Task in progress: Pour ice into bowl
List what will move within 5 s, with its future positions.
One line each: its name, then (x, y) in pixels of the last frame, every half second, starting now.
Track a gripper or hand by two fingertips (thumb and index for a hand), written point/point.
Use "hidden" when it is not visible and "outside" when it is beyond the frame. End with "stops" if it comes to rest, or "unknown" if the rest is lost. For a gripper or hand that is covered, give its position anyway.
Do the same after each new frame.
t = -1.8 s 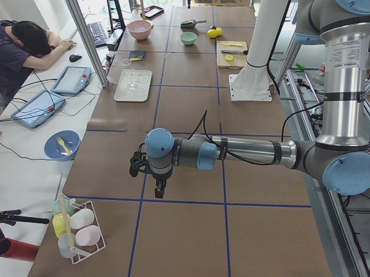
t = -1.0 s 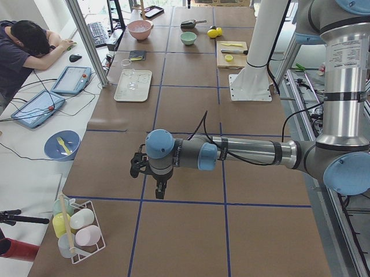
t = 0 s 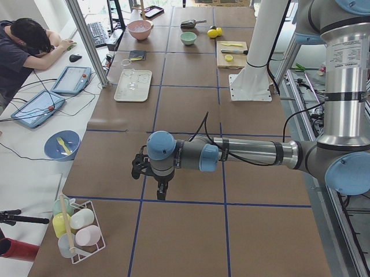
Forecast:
green bowl: (188, 38) (188, 38) (188, 38) (188, 38) (188, 38) (188, 38) (185, 42) (182, 45) (179, 48) (180, 63) (182, 77)
robot's right gripper: (184, 9)/(184, 4) (183, 8)/(182, 4) (182, 19)/(181, 15) (186, 33)/(185, 28) (189, 36)/(188, 32) (189, 37)/(188, 36) (188, 35)/(188, 35) (184, 35)/(184, 34) (179, 47)/(179, 47) (181, 68)/(181, 68) (184, 80)/(184, 80)

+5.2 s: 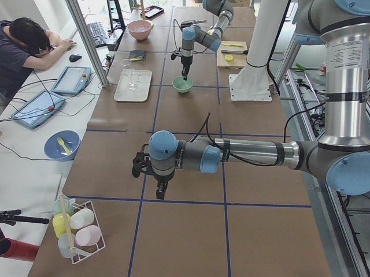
robot's left gripper: (162, 194)/(166, 174) (162, 194)/(166, 174) (162, 194)/(166, 174) (162, 194)/(166, 174) (162, 195)/(167, 174) (162, 194)/(166, 174) (161, 190)/(165, 170) (150, 174)/(158, 156) (129, 143)/(142, 128) (134, 127)/(145, 114) (144, 130)/(152, 116)
robot's right gripper: (184, 81)/(184, 80) (184, 79)/(184, 79) (183, 78)/(184, 77) (181, 78)/(184, 74) (172, 62)/(175, 56) (171, 37)/(172, 31) (176, 18)/(174, 12) (182, 11)/(180, 6) stops

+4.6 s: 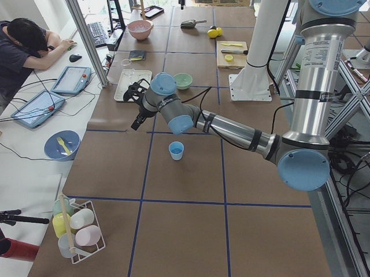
hand on the left: (71, 42)/(76, 43) (71, 42)/(76, 43) (71, 42)/(76, 43) (69, 40)/(75, 41) (60, 32)/(66, 33) (23, 21)/(30, 17) (14, 18)/(22, 13) (14, 19)/(22, 13) (14, 19)/(22, 14) (15, 19)/(23, 14) (18, 18)/(26, 14)
robot's left gripper: (135, 127)/(146, 114) (145, 130)/(152, 116) (150, 133)/(156, 119) (157, 137)/(161, 123) (164, 145)/(166, 131) (168, 148)/(170, 135) (170, 151)/(171, 137) (172, 153)/(174, 139) (175, 155)/(176, 142) stops

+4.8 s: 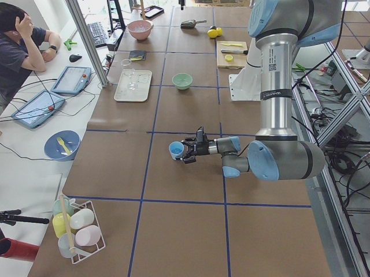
light blue cup: (176, 151) (176, 151) (176, 151) (176, 151) (175, 151) (173, 141) (171, 129) (170, 112) (169, 96) (169, 82) (173, 80)
hand on the left: (17, 18)/(25, 14) (19, 18)/(28, 14) (21, 17)/(29, 14) (21, 17)/(29, 14) (20, 17)/(28, 14) (22, 17)/(30, 14) (24, 17)/(32, 15) stops
robot's left gripper: (175, 158)/(177, 145) (175, 158)/(177, 145) (175, 159)/(177, 146) (175, 159)/(176, 146) (173, 157)/(174, 147) (173, 152)/(174, 142) (166, 132)/(169, 124) (161, 110)/(166, 103) (161, 91)/(166, 85) (167, 83)/(172, 81) (173, 76)/(177, 79)

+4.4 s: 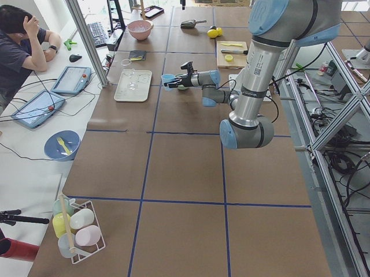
light blue cup: (168, 82) (172, 80) (176, 79) (179, 77) (179, 77) (179, 76) (174, 73) (167, 70) (164, 76) (162, 84) (160, 96)
robot's left gripper: (166, 84)/(170, 81) (172, 76)/(176, 79) (175, 73)/(178, 80) (175, 72)/(177, 82) (175, 73)/(176, 83) (175, 72)/(176, 82) (175, 70)/(176, 81) (167, 64)/(169, 74) (147, 70)/(151, 80) (150, 82)/(158, 87) (155, 98)/(164, 96)

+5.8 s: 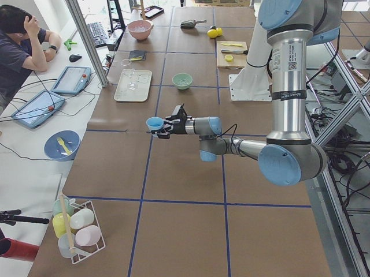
light blue cup: (155, 126) (160, 135) (165, 143) (169, 149) (173, 151) (176, 154) stops
robot's left gripper: (152, 131)/(156, 123) (160, 142)/(162, 133) (164, 152)/(166, 142) (168, 159)/(170, 150) (172, 160)/(174, 150) (174, 159)/(176, 149) (174, 159)/(176, 146) (173, 155)/(175, 141) (172, 141)/(176, 128) (158, 136)/(166, 127) (143, 144)/(155, 137)

